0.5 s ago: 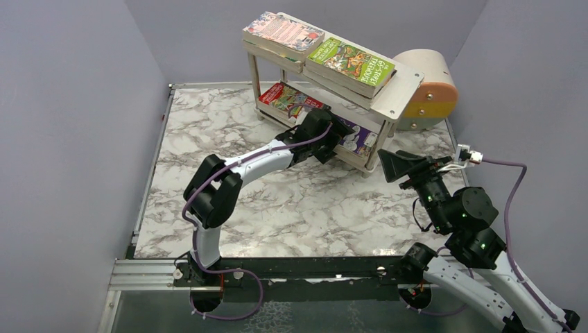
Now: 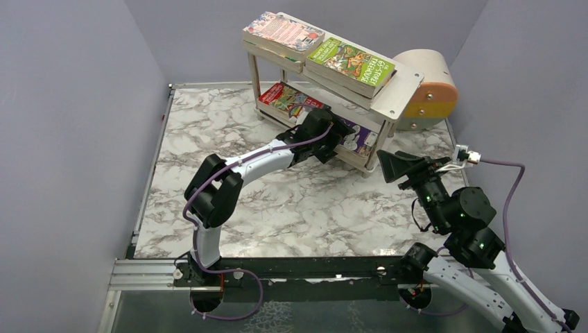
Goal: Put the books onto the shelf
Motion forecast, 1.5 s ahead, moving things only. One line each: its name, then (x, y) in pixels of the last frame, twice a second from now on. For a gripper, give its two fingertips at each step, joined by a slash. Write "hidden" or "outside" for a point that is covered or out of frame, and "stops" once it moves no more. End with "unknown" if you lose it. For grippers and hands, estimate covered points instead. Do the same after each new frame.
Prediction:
robot's left gripper: (337, 152)/(353, 131) (304, 155)/(321, 134) (238, 130)/(259, 112) (227, 121)/(250, 107)
robot's right gripper: (379, 149)/(395, 150) (374, 149)/(392, 150) (365, 149)/(388, 151) (378, 149)/(402, 156)

